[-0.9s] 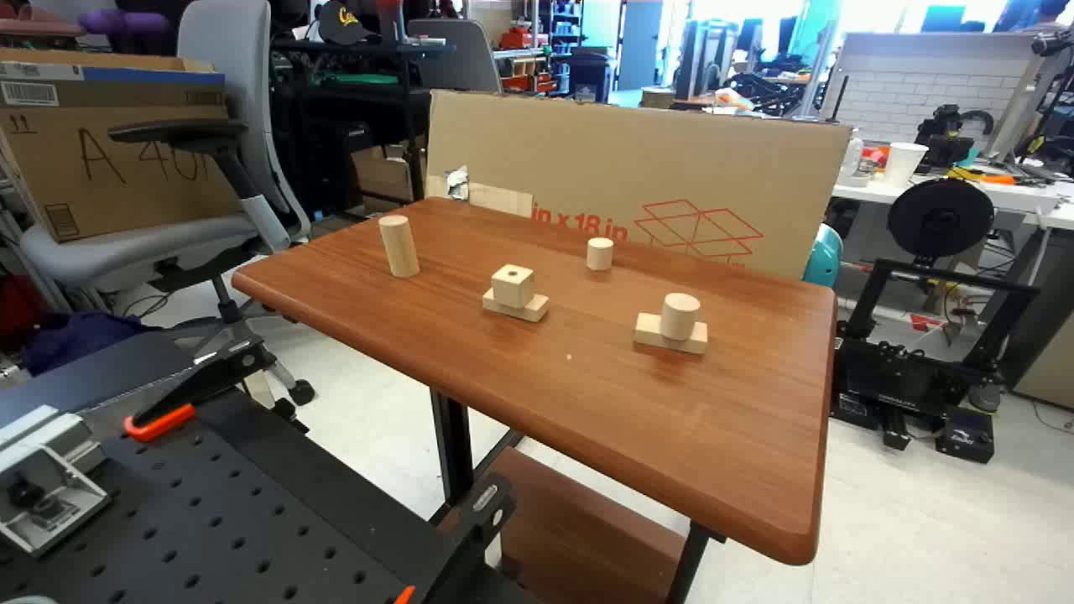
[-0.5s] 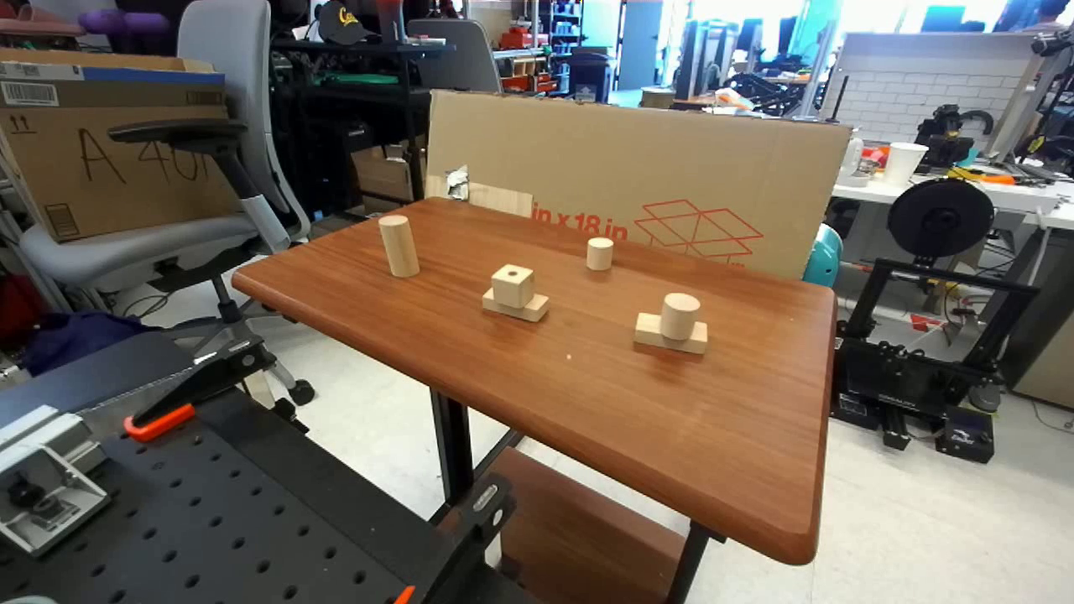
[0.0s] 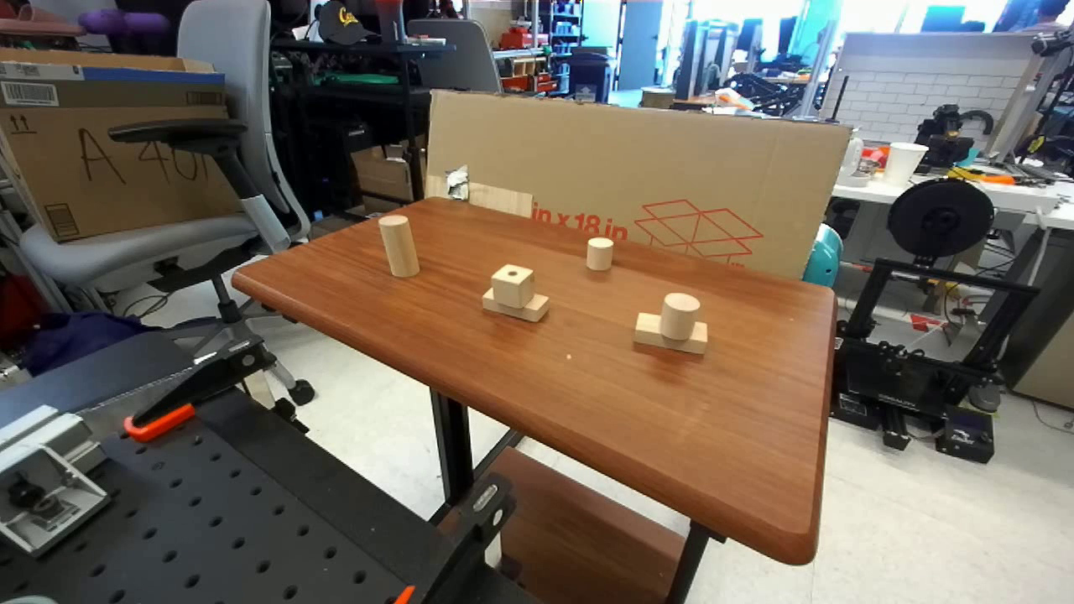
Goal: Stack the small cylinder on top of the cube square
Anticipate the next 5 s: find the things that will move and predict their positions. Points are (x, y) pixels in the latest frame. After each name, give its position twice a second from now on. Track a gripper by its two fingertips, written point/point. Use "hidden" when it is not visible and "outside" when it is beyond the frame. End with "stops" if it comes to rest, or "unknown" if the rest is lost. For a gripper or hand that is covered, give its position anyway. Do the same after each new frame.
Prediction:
small wooden cylinder: (678, 315) (678, 315) (678, 315) (678, 315) (678, 315) (678, 315) (678, 315) (678, 315) (678, 315) (674, 311) (653, 291)
gripper: outside outside outside outside (661, 128)/(538, 99) (751, 187)/(620, 156) (773, 263)/(644, 233) (755, 303)/(641, 277) (738, 316)/(634, 292) (711, 328)/(653, 316) (690, 321)/(654, 313)

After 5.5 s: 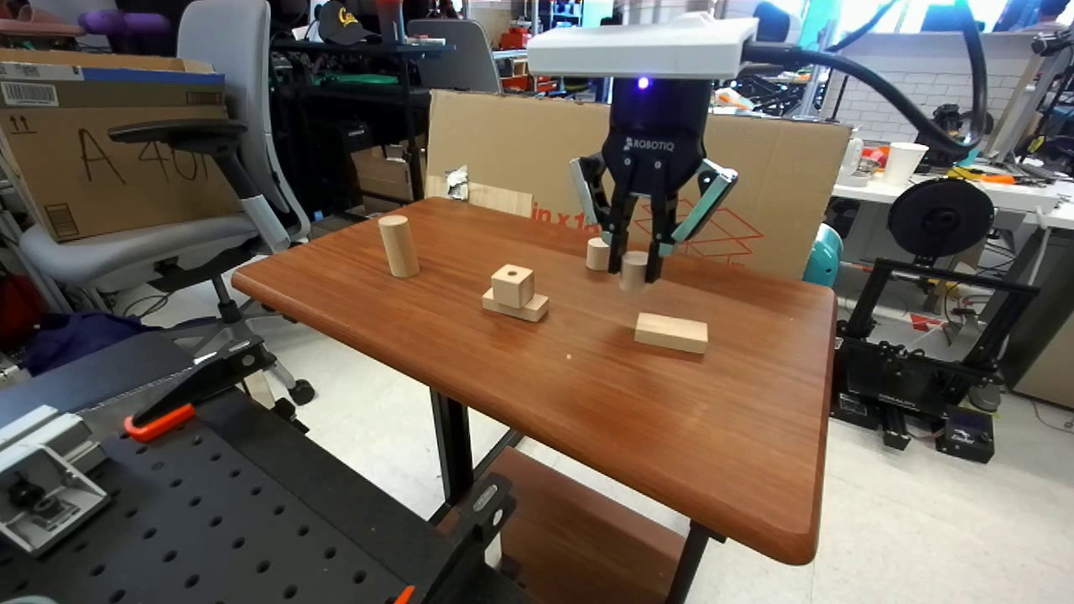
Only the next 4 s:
small wooden cylinder: (634, 272) (597, 257) (560, 243) (531, 239) (522, 251) (517, 257) stops
gripper: (648, 282)/(617, 274) (595, 258)/(567, 251) (563, 234)/(535, 228) (543, 247)/(516, 241) (533, 258)/(505, 251) (530, 262)/(502, 255) (524, 266)/(497, 259) (536, 267)/(478, 252) (544, 215)/(465, 200)

